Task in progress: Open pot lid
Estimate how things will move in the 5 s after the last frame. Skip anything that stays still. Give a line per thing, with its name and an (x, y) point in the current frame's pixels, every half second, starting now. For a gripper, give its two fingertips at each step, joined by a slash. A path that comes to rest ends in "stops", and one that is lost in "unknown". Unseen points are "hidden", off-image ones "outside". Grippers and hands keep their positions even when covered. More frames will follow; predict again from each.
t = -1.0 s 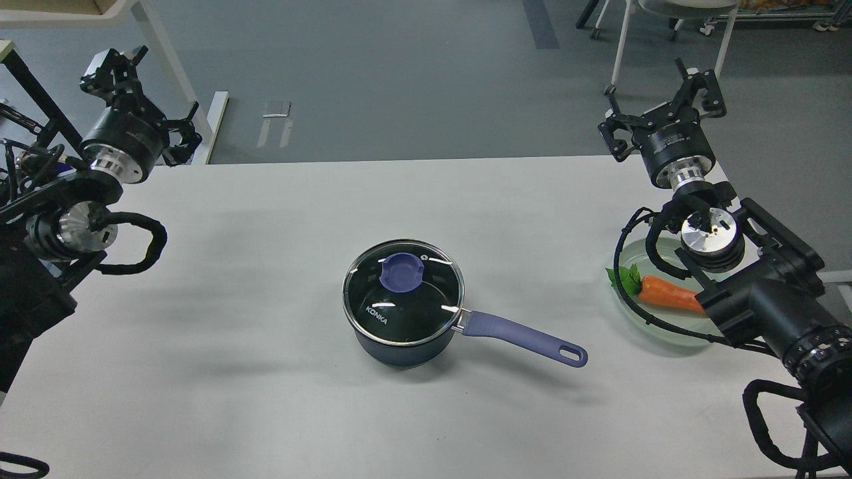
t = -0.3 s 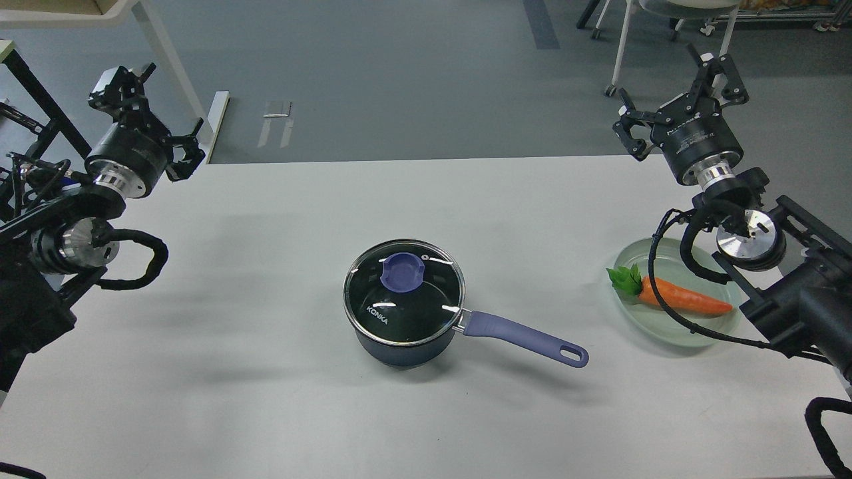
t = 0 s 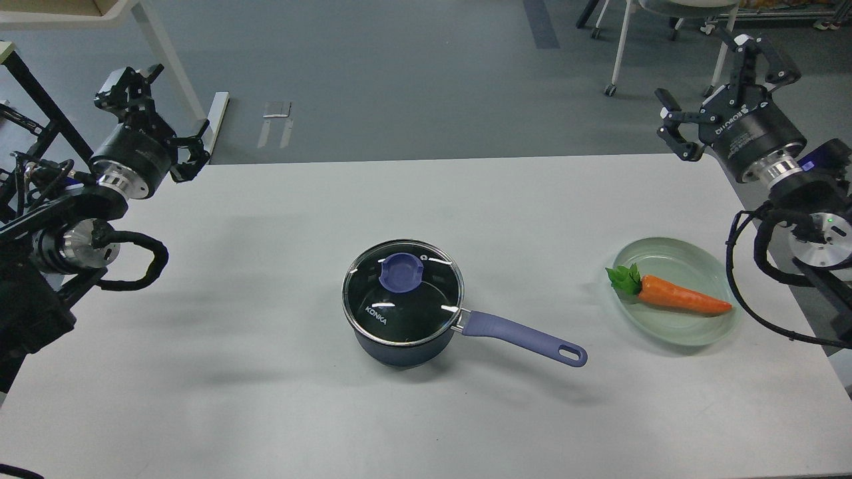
glass lid with blue knob: (403, 291) (403, 291) (403, 291) (403, 291) (406, 289) (408, 285) (410, 282) (408, 285) (407, 285) (406, 285) (403, 271)
robot's left gripper: (153, 67)/(197, 117) (148, 42)/(188, 96) (151, 40)/(191, 94) (167, 39)/(206, 93) (164, 38)/(203, 93) (248, 35)/(270, 93) (436, 156)/(403, 146) (429, 270)/(402, 225) (422, 285)/(396, 241) (415, 278)/(398, 251) (412, 262)/(397, 240)
robot's right gripper: (715, 30)/(661, 89) (577, 108)/(592, 132) (510, 322)/(536, 287) (518, 356)/(532, 330) (522, 350)/(528, 337) stops

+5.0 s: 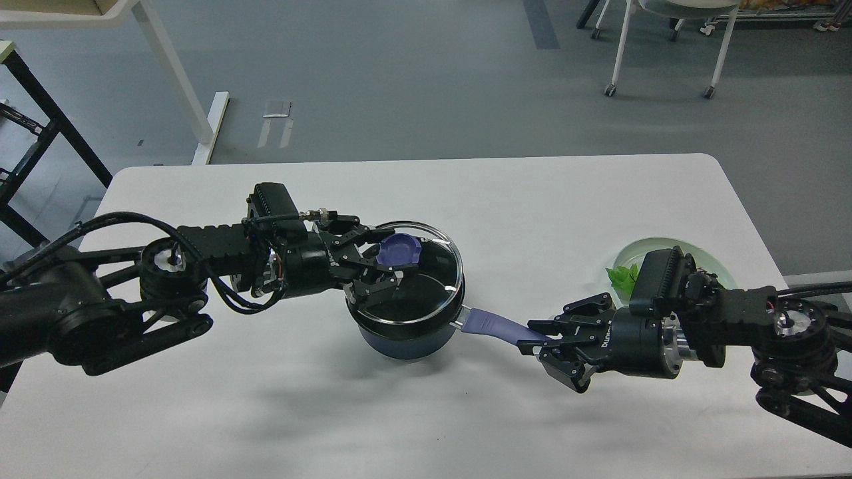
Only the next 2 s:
glass lid with blue knob: (403, 271) (296, 224) (194, 301) (194, 307) (193, 308)
robot's left gripper: (412, 262)/(397, 240) (284, 214)/(266, 195) (203, 288)/(184, 272) (204, 299)/(166, 271) (187, 170)/(141, 164)
robot's right gripper: (522, 345)/(528, 334) (525, 347)/(531, 337) (525, 347)/(531, 336) (523, 353)/(540, 322) (517, 273)/(549, 241)

